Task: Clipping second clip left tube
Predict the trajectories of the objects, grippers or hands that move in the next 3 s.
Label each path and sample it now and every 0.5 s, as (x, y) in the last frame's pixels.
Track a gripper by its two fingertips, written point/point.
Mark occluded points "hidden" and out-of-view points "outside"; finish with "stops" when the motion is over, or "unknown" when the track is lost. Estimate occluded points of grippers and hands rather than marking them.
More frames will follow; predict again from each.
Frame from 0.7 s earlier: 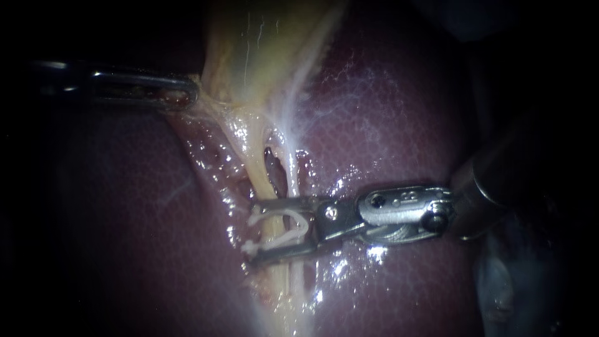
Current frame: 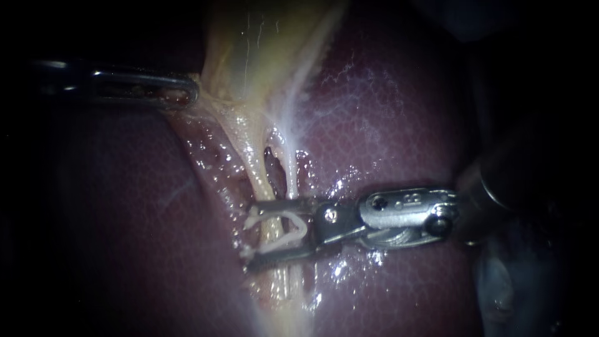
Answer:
white surgical clip: (277, 233) (289, 230) (300, 226) (291, 229) (268, 236) (259, 237) (259, 233)
yellow tissue tube: (268, 212) (264, 212) (260, 212) stops
right gripper: (251, 207)/(246, 267) (263, 204)/(258, 261) (275, 201)/(270, 255) (265, 207)/(261, 258) (239, 218)/(238, 266) (226, 222)/(229, 266) (223, 222)/(228, 261)

